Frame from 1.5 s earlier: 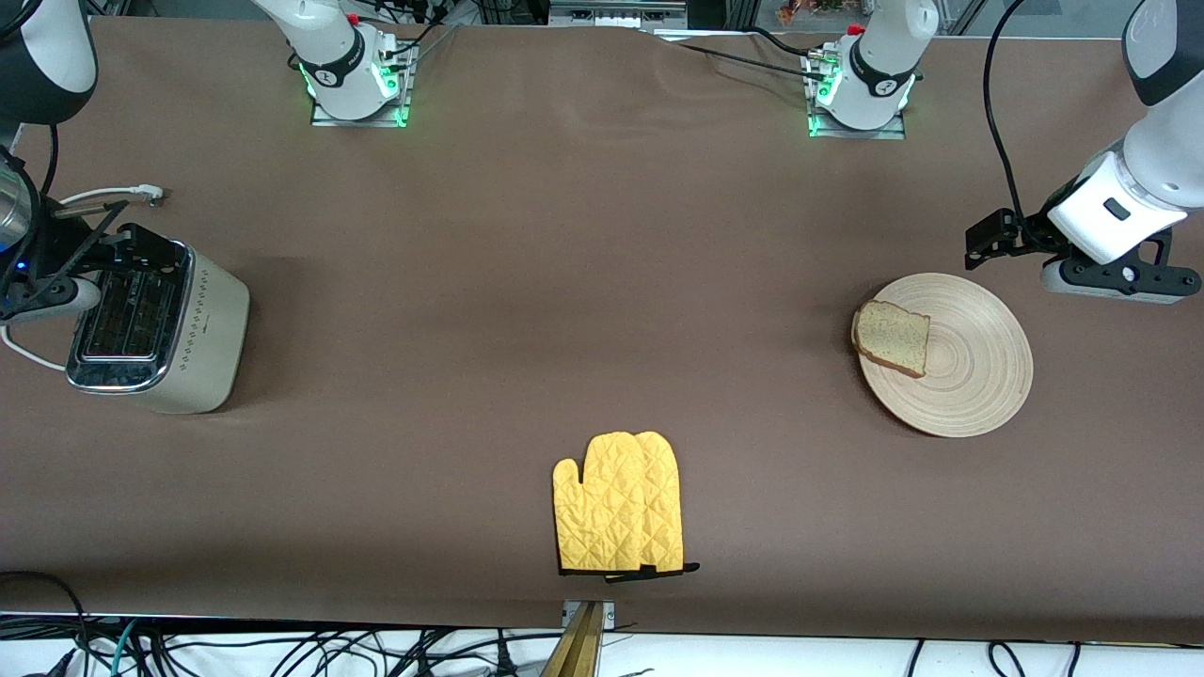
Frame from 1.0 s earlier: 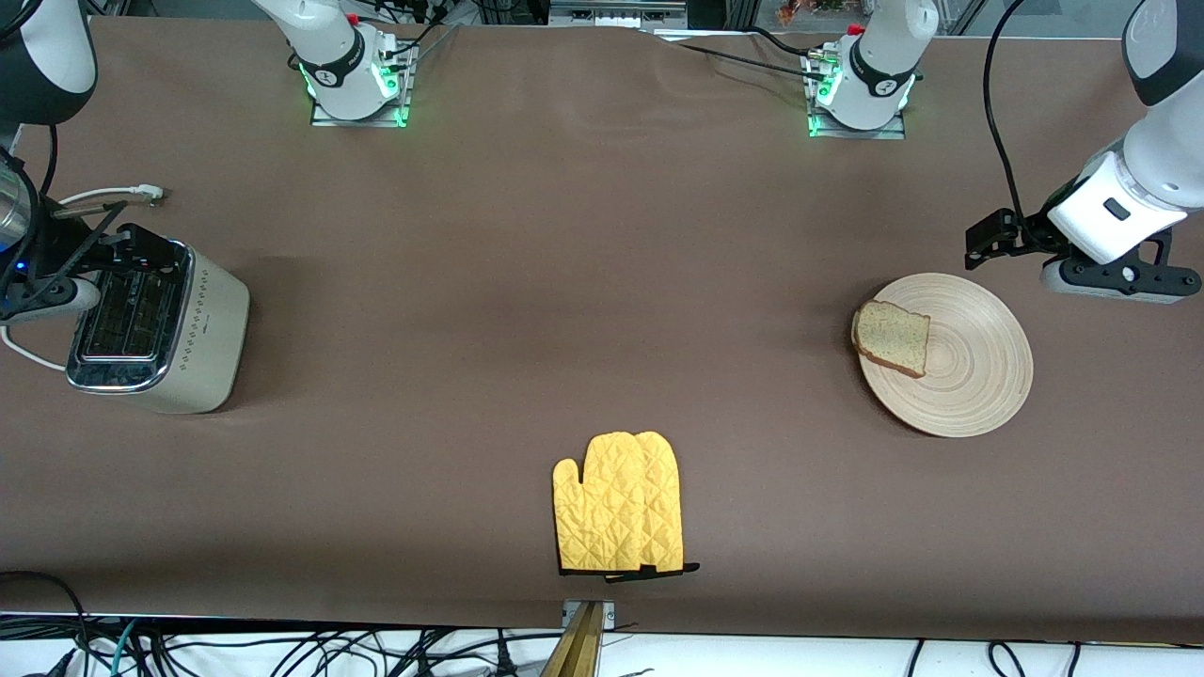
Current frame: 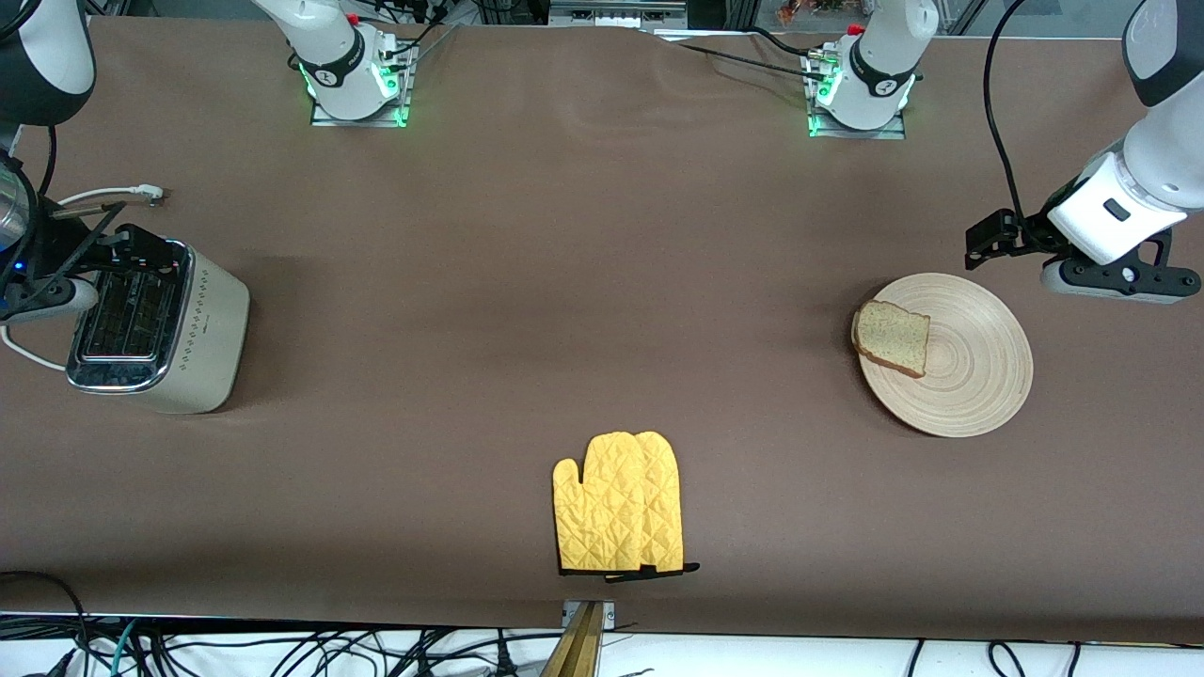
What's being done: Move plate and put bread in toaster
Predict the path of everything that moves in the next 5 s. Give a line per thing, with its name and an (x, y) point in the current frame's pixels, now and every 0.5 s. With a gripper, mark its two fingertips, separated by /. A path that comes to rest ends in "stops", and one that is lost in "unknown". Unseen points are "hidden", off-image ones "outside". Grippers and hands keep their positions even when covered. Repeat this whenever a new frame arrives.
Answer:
round wooden plate: (944, 354) (944, 354) (944, 354) (944, 354) (944, 354) (944, 354) (944, 354) (944, 354) (944, 354) (925, 345) (837, 334)
slice of bread: (892, 337) (892, 337) (892, 337) (892, 337) (892, 337) (892, 337) (892, 337) (892, 337) (892, 337) (871, 321) (792, 299)
robot's left gripper: (970, 262)/(1041, 270) (986, 266)/(1055, 270) (987, 267)/(1056, 272) (990, 268)/(1059, 272) (992, 269)/(1061, 273) (1025, 288)/(1079, 293) (1075, 333)/(1093, 341) (1030, 336)/(1037, 344) (1006, 338)/(1008, 343) (993, 331)/(993, 333) (914, 332)/(914, 334)
robot's right gripper: (95, 292)/(171, 278) (96, 292)/(172, 278) (97, 293)/(173, 278) (93, 294)/(170, 280) (93, 296)/(170, 282) (94, 297)/(173, 282) (104, 301)/(181, 285) (110, 302)/(186, 287) (120, 302)/(191, 287) (113, 302)/(185, 288) (110, 302)/(183, 289)

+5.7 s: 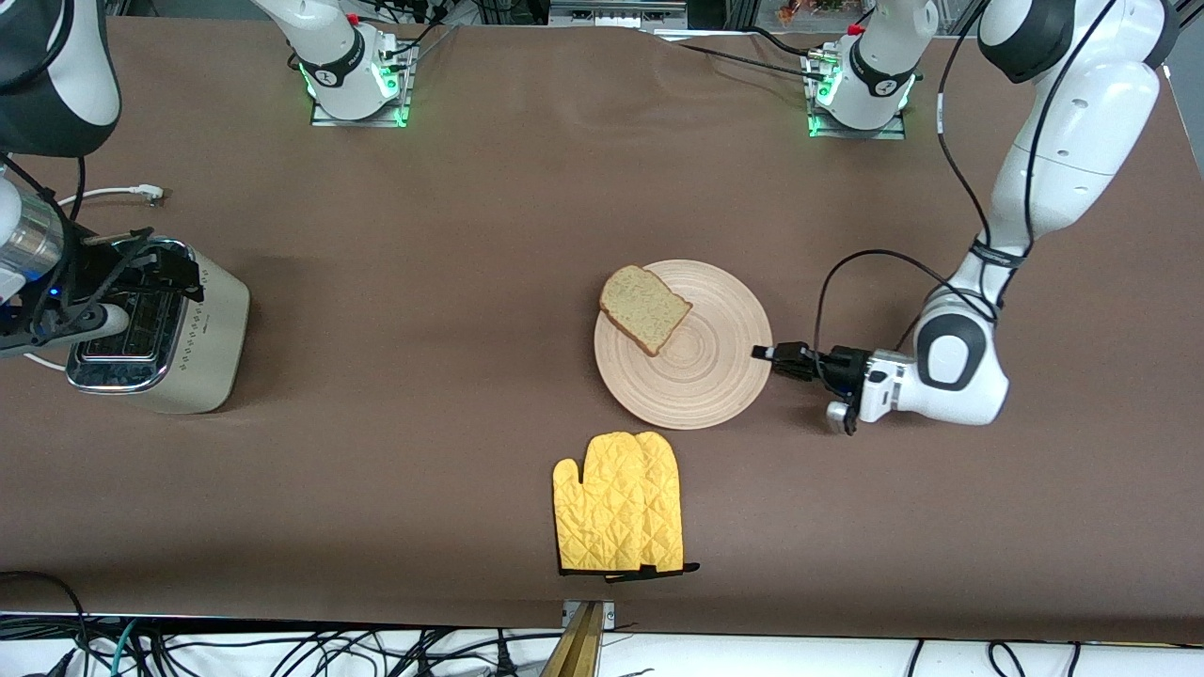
round wooden plate: (683, 344) (643, 359) (621, 361) (621, 361) (621, 361) (621, 364) (621, 369) (621, 370) (612, 368) (599, 363) (603, 364)
slice of bread: (643, 308) (600, 332) (578, 338) (578, 338) (579, 338) (580, 338) (581, 337) (582, 336) (573, 335) (561, 338) (534, 342)
robot's left gripper: (753, 350)/(755, 352) (710, 355)/(711, 356) (692, 349)/(698, 353) (755, 344)/(779, 363) (832, 318)/(880, 344) (939, 265)/(1009, 286) (983, 253)/(1058, 269) stops
robot's right gripper: (126, 311)/(198, 296) (213, 322)/(272, 315) (338, 329)/(392, 333) (442, 321)/(491, 335) (506, 324)/(549, 343) (529, 327)/(556, 340) (544, 330)/(552, 334) (544, 328)/(552, 331) (535, 328)/(542, 332) (526, 337)/(533, 340) (520, 338)/(528, 340)

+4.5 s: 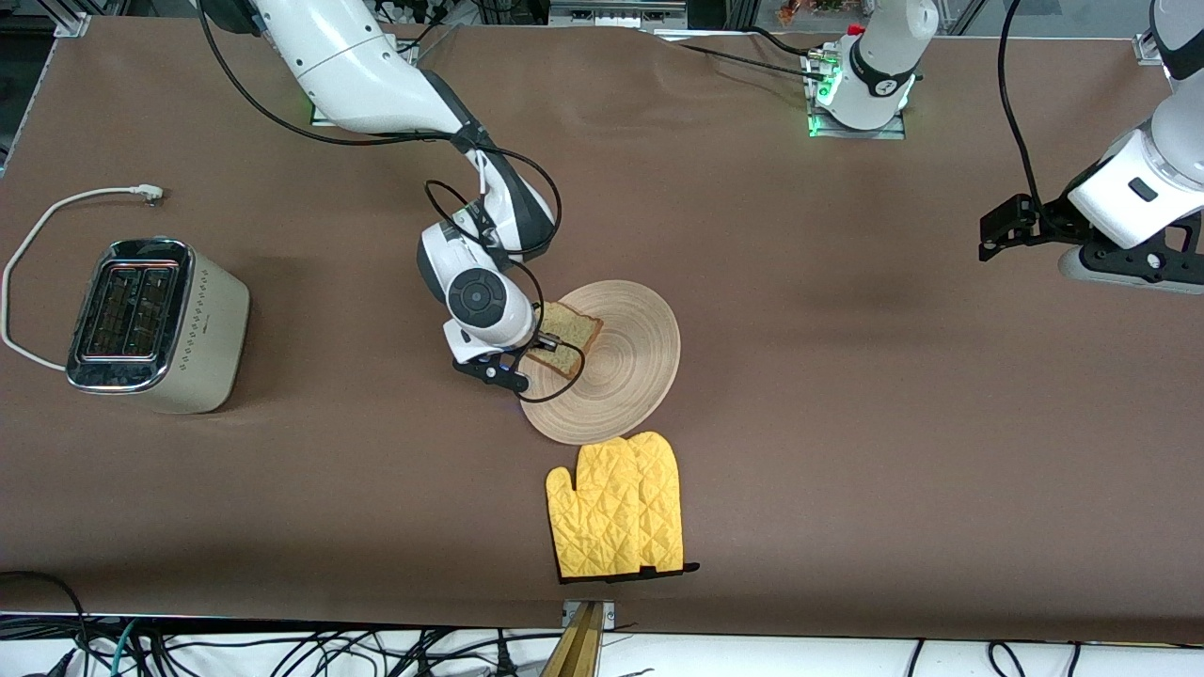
slice of bread: (561, 338) (532, 343) (489, 343) (375, 321) (222, 281) (110, 267) (75, 286) (75, 304) (90, 313) (102, 316) (108, 316)
robot's right gripper: (526, 338)/(533, 340) (518, 338)/(526, 340) (464, 345)/(473, 347) (352, 329)/(362, 330) (180, 284)/(191, 285) (40, 268)/(53, 269) (20, 299)/(34, 299) (14, 314)/(29, 314) (35, 329)/(48, 329) (42, 336)/(79, 338) (31, 346)/(110, 350)

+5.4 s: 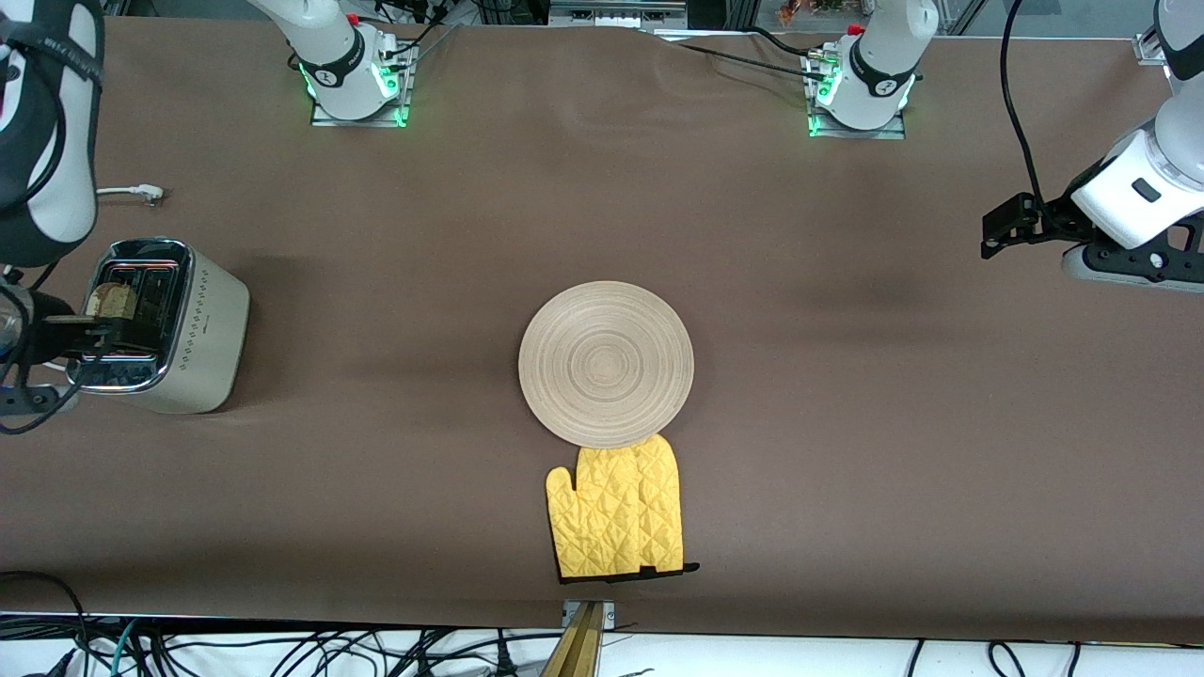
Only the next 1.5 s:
robot's right gripper: (83, 351)/(157, 347) (157, 340)/(228, 326) (106, 301)/(182, 287) (120, 266)/(194, 257)

